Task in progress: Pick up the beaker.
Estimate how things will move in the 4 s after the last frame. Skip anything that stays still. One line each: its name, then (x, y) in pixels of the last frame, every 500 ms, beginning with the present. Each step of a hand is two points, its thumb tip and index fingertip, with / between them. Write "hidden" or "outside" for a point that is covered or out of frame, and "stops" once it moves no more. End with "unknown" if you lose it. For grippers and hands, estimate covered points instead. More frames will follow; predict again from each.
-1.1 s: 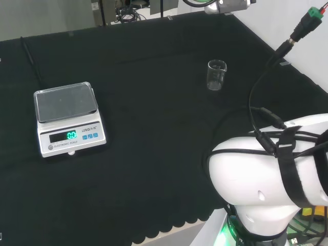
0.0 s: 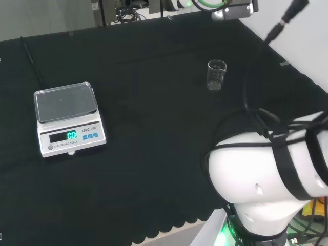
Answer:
five-fingered robot hand: (166, 5)/(211, 16) (172, 26)/(209, 35) (184, 45)/(215, 51) (196, 53)/(222, 60) (201, 61)/(223, 67) (202, 68)/(223, 73) (204, 75)/(222, 79) (204, 79)/(221, 81) (204, 79)/(219, 80)

